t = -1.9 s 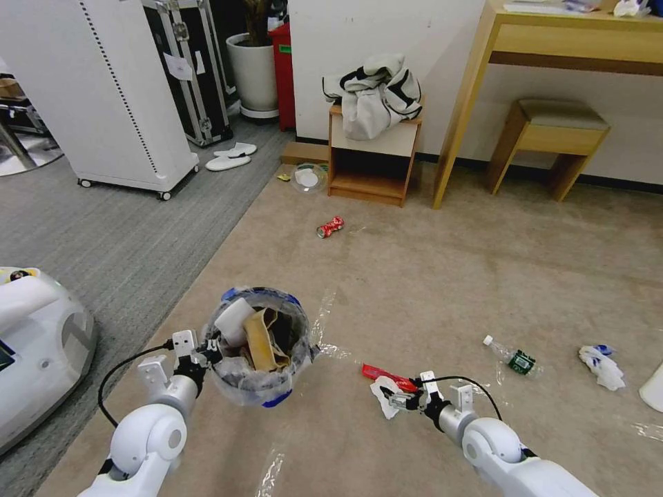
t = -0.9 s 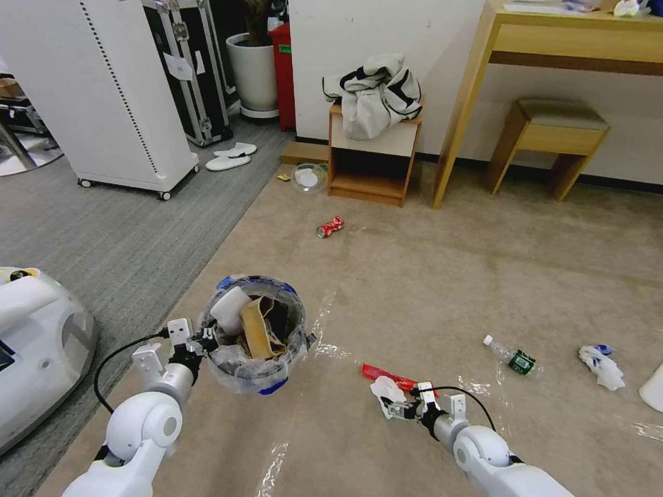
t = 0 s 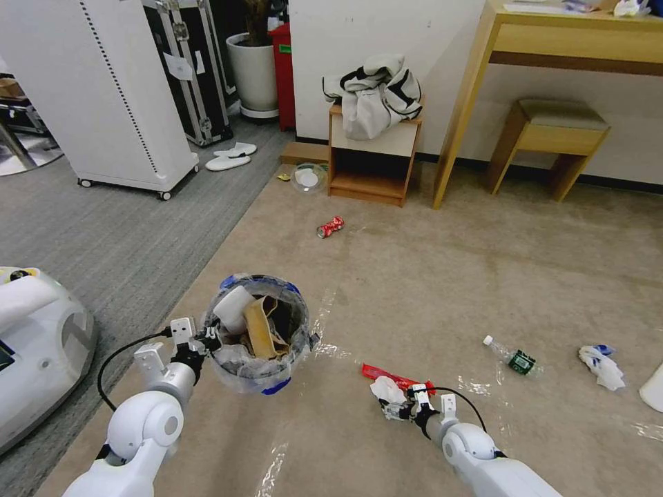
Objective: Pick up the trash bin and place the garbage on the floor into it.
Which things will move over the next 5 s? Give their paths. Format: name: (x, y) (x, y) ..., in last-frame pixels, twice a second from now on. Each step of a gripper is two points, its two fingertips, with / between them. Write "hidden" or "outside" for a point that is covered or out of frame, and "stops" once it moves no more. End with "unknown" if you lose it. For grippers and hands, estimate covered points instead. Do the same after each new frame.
plastic-lined trash bin: (257, 334) (259, 334) (259, 335) (263, 337) (266, 339) (269, 343) (276, 348) (285, 353) (290, 356) (295, 358) (297, 359)
crumpled white tissue: (388, 397) (385, 397) (381, 396) (384, 395) (386, 392) (389, 383) (396, 367) (388, 326) (372, 312) (355, 306) (343, 307)
robot's left gripper: (218, 319)/(218, 319) (220, 319)/(221, 319) (220, 321)/(220, 320) (222, 322)/(223, 322) (223, 324)/(224, 324) (224, 325)/(224, 325) (234, 329)/(235, 329) (244, 331)/(245, 331) (249, 335)/(250, 335) (256, 336)/(256, 336) (256, 336)/(256, 336)
robot's right gripper: (410, 396)/(381, 399) (402, 394)/(373, 396) (398, 398)/(369, 401) (402, 399)/(376, 403) (397, 400)/(386, 402) (393, 387)/(393, 387) (402, 374)/(402, 374) (396, 336)/(396, 336) (384, 298)/(384, 298) (369, 295)/(369, 295) (357, 316)/(357, 316)

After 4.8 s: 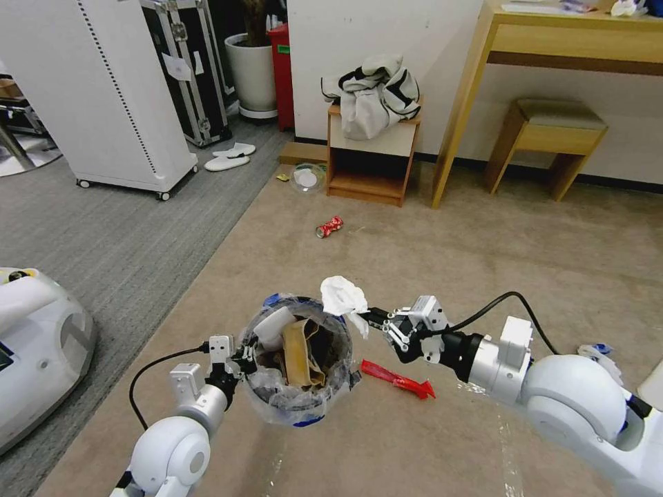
plastic-lined trash bin: (297, 359) (297, 359) (297, 358) (296, 357) (296, 356) (294, 356) (290, 355) (285, 354) stops
crumpled white tissue: (345, 302) (340, 315) (335, 327) (330, 340) (326, 355) (321, 360) (317, 359) (312, 357) stops
robot's left gripper: (256, 336)/(256, 336) (256, 336)/(256, 336) (257, 335)/(257, 335) (256, 333)/(257, 333) (256, 333)/(257, 333) (257, 333)/(258, 333) (255, 335)/(256, 335) (244, 332)/(245, 332) stops
robot's right gripper: (360, 308)/(360, 309) (355, 322)/(355, 322) (347, 340)/(347, 340) (345, 345)/(345, 345) (351, 337)/(338, 358) (361, 328)/(334, 372) (368, 323)/(340, 367) (399, 310)/(369, 347) (445, 304)/(409, 327) (449, 316)/(412, 333) (427, 336)/(395, 353)

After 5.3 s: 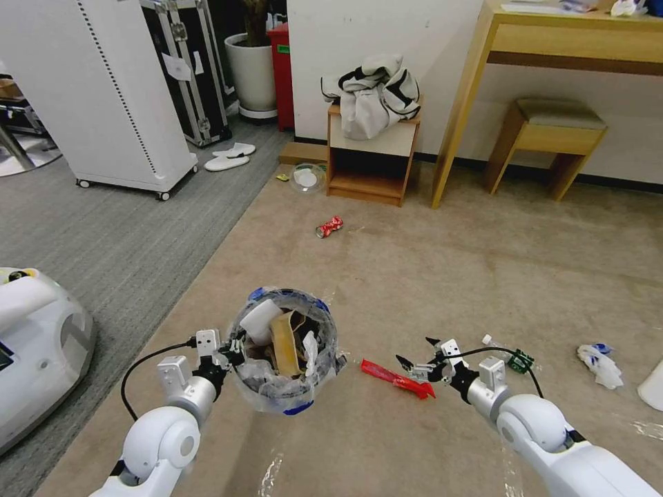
crumpled white tissue: (310, 352) (305, 345) (302, 340) (302, 339) (303, 338) (305, 342) (307, 347) (309, 349) (310, 349) (312, 351) (318, 353)
long red wrapper: (398, 380) (398, 380) (398, 380) (398, 380) (398, 380) (398, 380) (397, 379) (396, 375) (397, 368) (402, 349) (411, 318)
robot's left gripper: (244, 330)/(244, 330) (242, 326)/(243, 326) (238, 320)/(239, 320) (238, 319)/(239, 318) (239, 321)/(240, 321) (241, 325)/(242, 325) (243, 329)/(244, 329) (246, 331)/(246, 331) (246, 331)/(247, 331) (247, 331)/(248, 331) (253, 331)/(253, 331)
robot's right gripper: (428, 340)/(398, 356) (426, 351)/(399, 365) (425, 363)/(399, 379) (431, 371)/(405, 386) (433, 379)/(406, 393) (434, 383)/(408, 396) (430, 382)/(407, 393) (422, 385)/(415, 388) (422, 386)/(422, 387) (425, 371)/(425, 371) (435, 341)/(435, 341)

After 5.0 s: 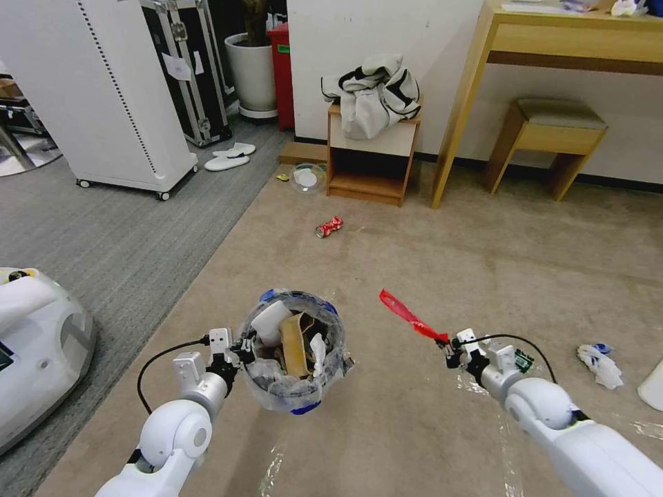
plastic-lined trash bin: (293, 352) (305, 360) (317, 367) (324, 373) (329, 378) (324, 371) (321, 370) (318, 369) (317, 368) (315, 367) (310, 363)
crumpled white tissue: (318, 353) (330, 362) (342, 371) (349, 378) (355, 385) (350, 377) (347, 375) (345, 374) (343, 372) (341, 370) (336, 365)
long red wrapper: (411, 318) (379, 289) (346, 260) (314, 277) (282, 305) (288, 318) (300, 313) (299, 331) (290, 348) (280, 357) (275, 354)
robot's left gripper: (253, 331)/(253, 331) (264, 333)/(265, 333) (277, 343)/(278, 343) (286, 347)/(286, 347) (289, 349)/(290, 349) (285, 345)/(286, 345) (281, 344)/(281, 344) (279, 345)/(280, 345) (278, 344)/(278, 344) (274, 343)/(275, 343) (270, 341)/(271, 341)
robot's right gripper: (435, 341)/(435, 341) (417, 281)/(417, 281) (373, 281)/(373, 282) (326, 308)/(325, 309) (310, 335)/(310, 335) (316, 345)/(316, 345) (330, 339)/(330, 339) (336, 332)/(324, 346) (344, 327)/(319, 357) (347, 323)/(321, 355) (357, 306)/(330, 336)

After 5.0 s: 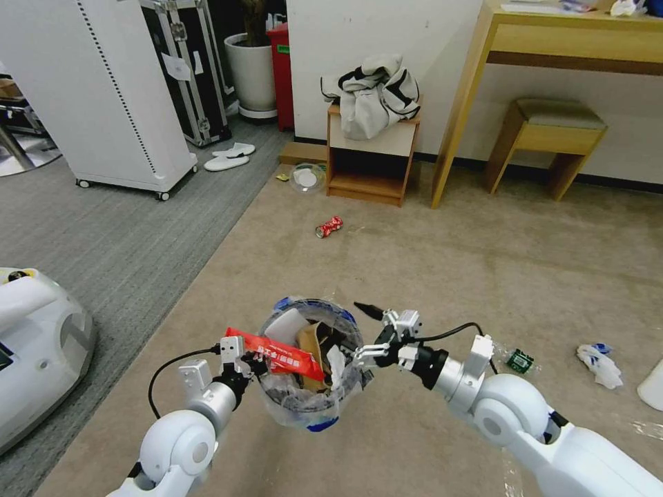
plastic-lined trash bin: (310, 363) (300, 360) (296, 358) (293, 357) (283, 353) (290, 354) stops
crumpled white tissue: (336, 365) (324, 361) (320, 359) (318, 358) (307, 353) (313, 355) stops
long red wrapper: (275, 354) (264, 351) (261, 349) (258, 349) (249, 346) (256, 347) stops
robot's left gripper: (270, 341)/(271, 341) (258, 338)/(258, 338) (255, 336)/(256, 336) (249, 333)/(250, 333) (241, 333)/(242, 333) (247, 334)/(248, 334) (251, 334)/(251, 334) stops
robot's right gripper: (357, 306)/(330, 336) (403, 294)/(373, 314) (444, 302)/(411, 320) (470, 318)/(434, 334) (480, 326)/(442, 338) (490, 329)/(450, 341) (492, 330)/(452, 341) (492, 329)/(452, 341) (489, 331)/(450, 343) stops

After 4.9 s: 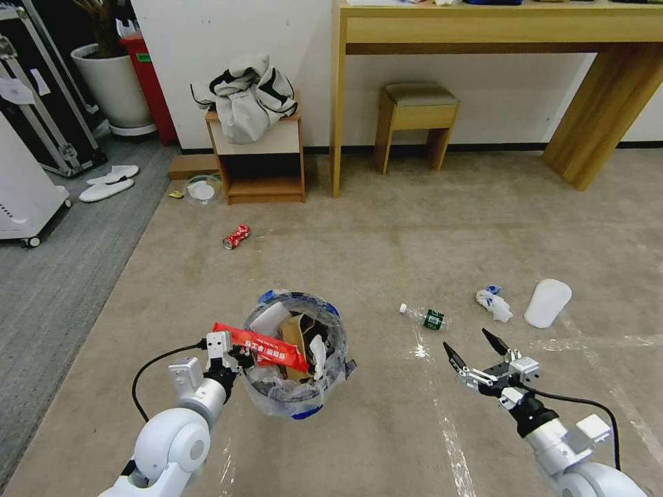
robot's right gripper: (486, 332)/(447, 345) (480, 331)/(443, 345) (481, 333)/(444, 348) (480, 333)/(443, 348) (482, 336)/(445, 351) (482, 333)/(445, 349) (475, 330)/(439, 346) stops

